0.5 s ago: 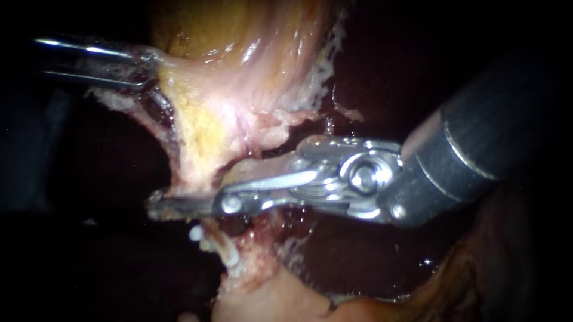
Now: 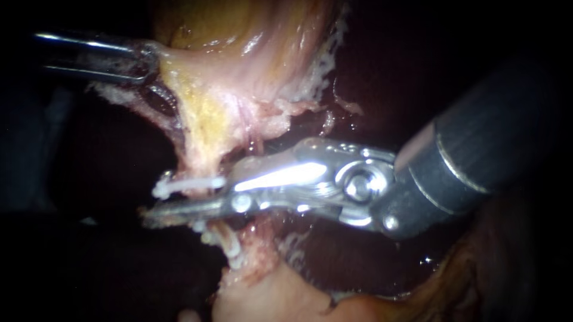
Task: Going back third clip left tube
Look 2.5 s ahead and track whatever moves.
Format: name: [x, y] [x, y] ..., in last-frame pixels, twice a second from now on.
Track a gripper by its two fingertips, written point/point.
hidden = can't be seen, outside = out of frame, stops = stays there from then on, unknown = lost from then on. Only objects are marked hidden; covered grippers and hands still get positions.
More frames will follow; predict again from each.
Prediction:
white surgical clip: [188, 186] [193, 168] [195, 161] [198, 161] [214, 161] [233, 165]
gallbladder with two tubes: [243, 70] [244, 65] [244, 63] [246, 62] [256, 61] [266, 61]
left gripper: [160, 55]/[156, 72] [158, 52]/[154, 69] [158, 51]/[154, 68] [162, 52]/[158, 69] [185, 58]/[182, 75] [215, 66]/[211, 83]
right gripper: [145, 212]/[144, 221] [203, 165]/[195, 210] [285, 149]/[279, 210] [355, 151]/[355, 215] stops

